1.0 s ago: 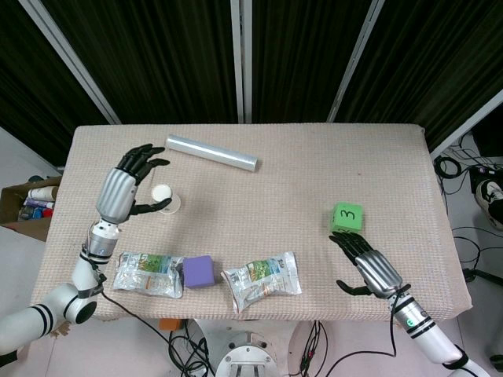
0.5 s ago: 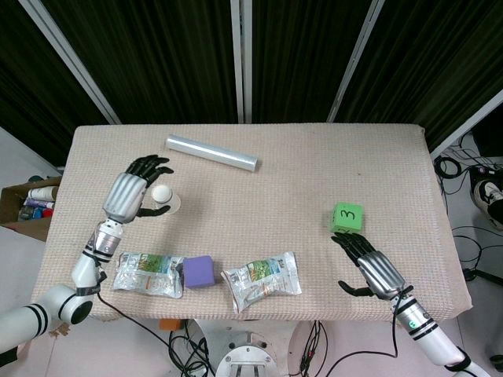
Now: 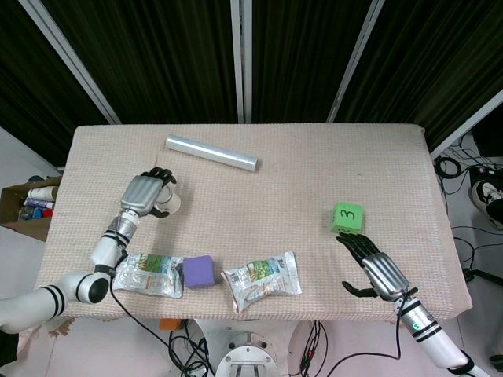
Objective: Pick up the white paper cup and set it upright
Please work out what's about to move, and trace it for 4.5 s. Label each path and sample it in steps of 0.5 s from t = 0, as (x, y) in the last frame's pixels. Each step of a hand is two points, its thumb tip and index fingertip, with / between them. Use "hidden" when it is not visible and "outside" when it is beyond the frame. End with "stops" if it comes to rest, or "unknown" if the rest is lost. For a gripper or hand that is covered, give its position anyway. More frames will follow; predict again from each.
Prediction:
white paper cup: (166, 199) (170, 198) (193, 201) (195, 204) (189, 206) (190, 206) (194, 204) (192, 197) (182, 195) (179, 195)
left robot hand: (168, 214)/(175, 182) (174, 205)/(176, 187) (196, 206)/(196, 189) (192, 212)/(194, 185) (179, 220)/(191, 187) (183, 222)/(201, 190) (194, 217)/(205, 190) (199, 207)/(196, 185) (190, 205)/(185, 177) (154, 211)/(152, 174)
right robot hand: (343, 283)/(336, 238) (347, 280)/(342, 236) (348, 281)/(344, 236) (350, 283)/(346, 237) (353, 284)/(349, 239) (355, 285)/(352, 240) (356, 285)/(353, 240) (356, 285)/(353, 239) (356, 284)/(353, 239) (374, 272)/(376, 227)

